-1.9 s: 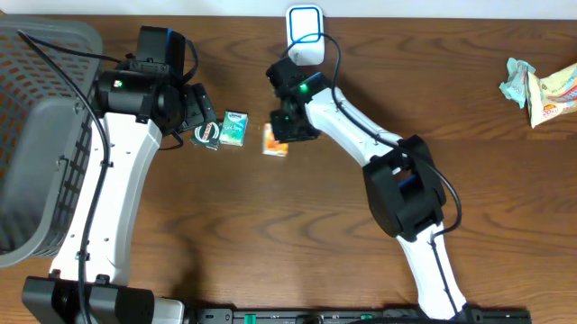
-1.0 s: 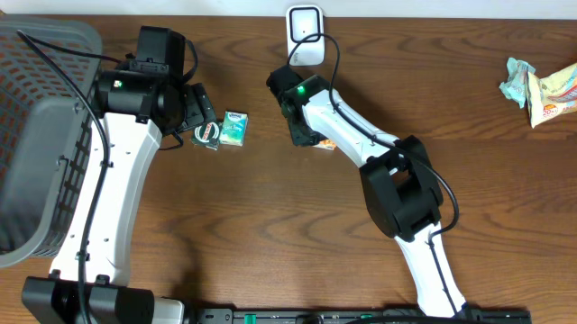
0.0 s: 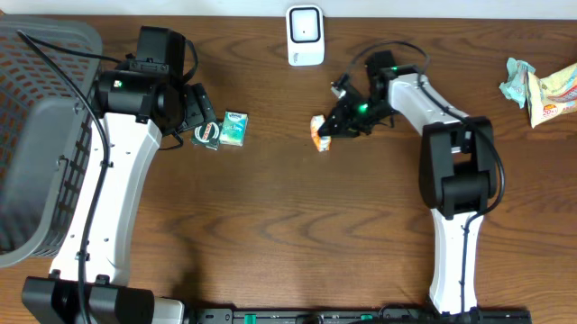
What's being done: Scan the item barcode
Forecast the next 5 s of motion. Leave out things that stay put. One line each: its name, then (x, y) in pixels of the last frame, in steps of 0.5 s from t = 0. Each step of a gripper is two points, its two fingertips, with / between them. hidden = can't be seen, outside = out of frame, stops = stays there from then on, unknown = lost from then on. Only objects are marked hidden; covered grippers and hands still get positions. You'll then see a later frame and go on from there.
orange tissue pack: (320, 133) (333, 132) (331, 130) (321, 117) (309, 88) (300, 75) (302, 89) hidden hidden hidden (489, 82)
robot's right gripper: (323, 133)/(326, 134) (354, 119)/(364, 122) (331, 133)/(339, 134) (324, 112)/(324, 112) (318, 76)/(318, 76) (301, 75)/(301, 75) (310, 85)/(310, 85) (308, 9)/(308, 9) (314, 14)/(314, 14) (369, 28)/(369, 28) (470, 75)/(514, 68)

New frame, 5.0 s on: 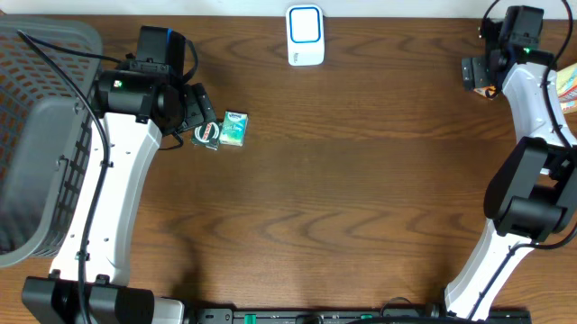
teal tissue pack: (234, 129) (234, 129) (234, 129) (234, 129) (264, 114) (305, 91) (339, 69) (325, 74) (316, 92) hidden hidden
robot's right gripper: (470, 75)/(514, 68) (357, 70)/(380, 69) (230, 103)/(265, 104) (224, 122)/(248, 127) (258, 125)/(258, 125) (339, 67)/(339, 67) (341, 66)/(341, 66) (329, 69)/(329, 69) (328, 62)/(328, 62) (310, 8)/(310, 8) (324, 10)/(324, 10)

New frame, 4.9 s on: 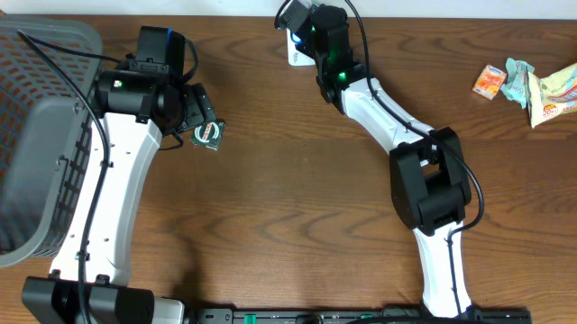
dark green packet with round white logo: (207, 134) (207, 134) (207, 134) (207, 134) (207, 134) (207, 134) (208, 134) (209, 131) hidden (309, 144) (309, 144)
robot's right gripper: (315, 11)/(315, 11) (442, 49)/(443, 48) (458, 77)/(500, 67) (282, 58)/(317, 46) (196, 113)/(226, 91) (199, 139)/(220, 107) (201, 159)/(215, 124) (212, 142)/(220, 125) (290, 143)/(308, 126) (299, 144)/(328, 119) (294, 152)/(318, 123)

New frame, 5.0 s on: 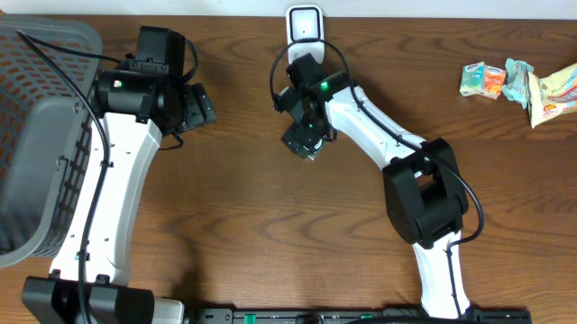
dark green packet with round white logo: (309, 144) (308, 144) (321, 103) (329, 76) (321, 65) (313, 53) (308, 46) hidden hidden hidden (379, 43)
robot's right gripper: (294, 152)/(318, 123) (302, 150)/(315, 137) (297, 122)/(312, 114) (329, 67)/(332, 84) (313, 46)/(314, 68) (304, 33)/(305, 57) (302, 28)/(316, 42) outside/(328, 6) (304, 9)/(325, 12) (385, 10)/(410, 18) (441, 45)/(473, 54)

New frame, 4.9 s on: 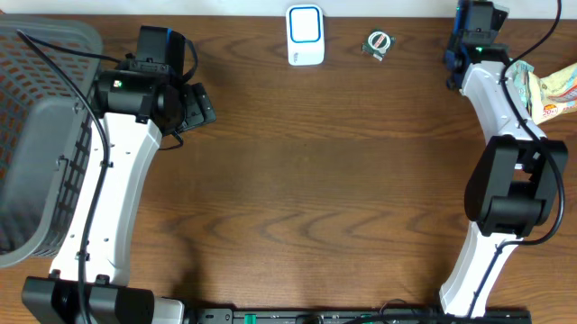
robot's right gripper: (462, 47)/(492, 56) (375, 14)/(407, 26) (362, 37)/(397, 52) (365, 43)/(390, 54) (387, 63)/(405, 68) (365, 27)/(400, 36) (362, 44)/(397, 54) (370, 48)/(389, 53) (400, 58)/(417, 62) (382, 21)/(413, 26) (360, 41)/(392, 44)

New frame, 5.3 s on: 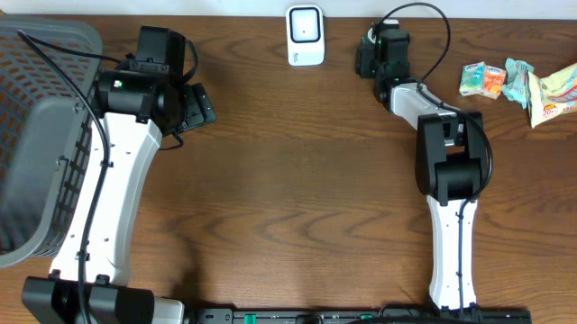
dark green packet with round white logo: (380, 38) (378, 38) (377, 39) (377, 39) (377, 39) (380, 38) (385, 39) (384, 40) (384, 40) (399, 83) (399, 83)
robot's right gripper: (361, 52)/(385, 51) (380, 59)/(387, 59) (377, 15)/(377, 15) (387, 42)/(387, 42) (382, 19)/(382, 19) (380, 40)/(380, 40) (395, 68)/(395, 68) (390, 1)/(390, 1) (378, 32)/(378, 32) (442, 79)/(442, 79) (378, 42)/(378, 42)

